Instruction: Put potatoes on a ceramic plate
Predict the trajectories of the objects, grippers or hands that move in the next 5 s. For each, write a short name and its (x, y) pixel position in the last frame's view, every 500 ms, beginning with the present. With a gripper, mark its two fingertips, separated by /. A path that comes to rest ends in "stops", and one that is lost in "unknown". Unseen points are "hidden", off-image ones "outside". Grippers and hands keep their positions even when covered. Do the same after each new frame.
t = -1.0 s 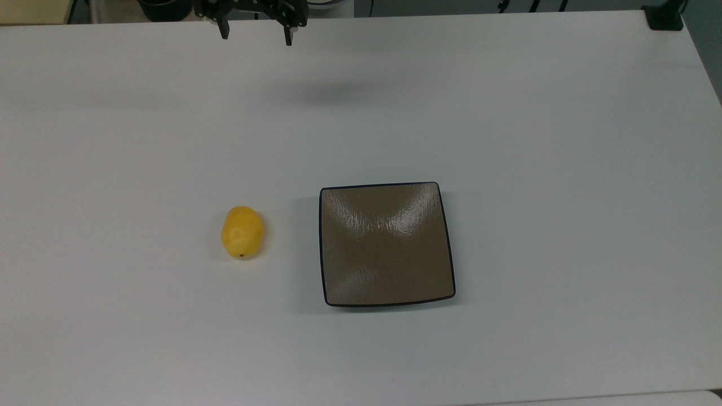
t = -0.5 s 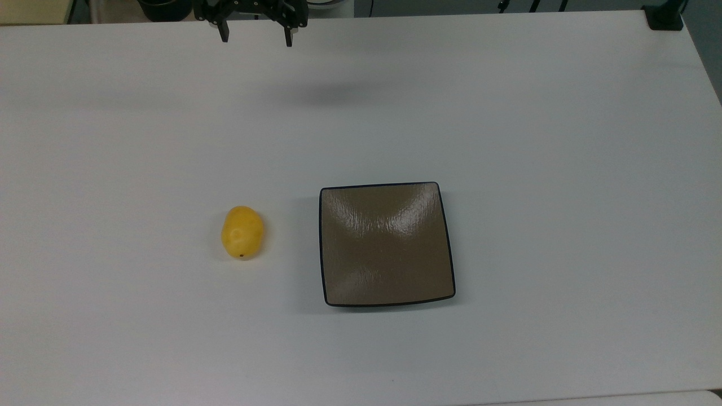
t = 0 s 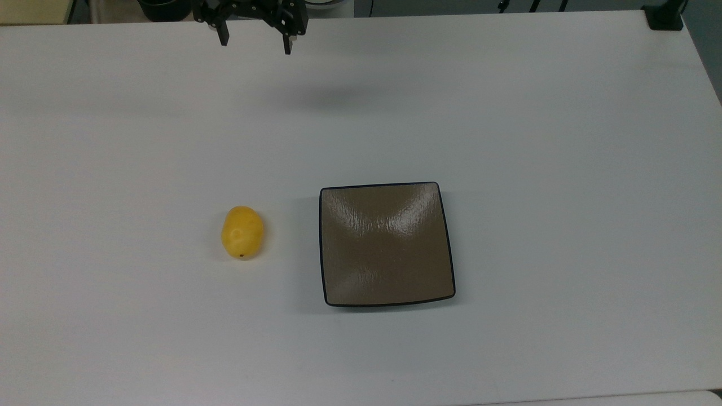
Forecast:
gripper: (229, 42)/(287, 49) (221, 88)/(276, 103) (213, 144)/(268, 159) (201, 194)/(256, 209) (199, 217)/(254, 230) (201, 224)/(255, 236) (212, 236)/(264, 246) (212, 237)/(264, 246) (224, 241)/(267, 248) stops

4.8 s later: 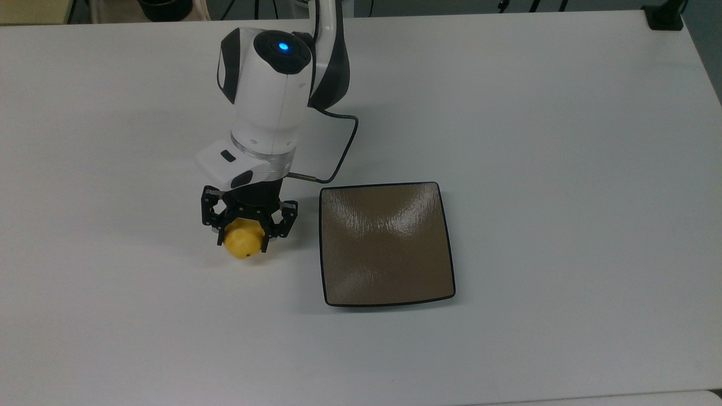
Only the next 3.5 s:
yellow potato: (244, 233) (277, 225) (314, 221) (353, 230) (373, 248) (377, 248) (373, 237) (379, 233)
gripper: (222, 243)/(261, 249) (236, 227)/(275, 240) (300, 221)/(333, 239) (314, 215)/(359, 238) (305, 196)/(352, 220) (280, 121)/(337, 134) (255, 46)/(314, 48) (257, 26)/(316, 26)

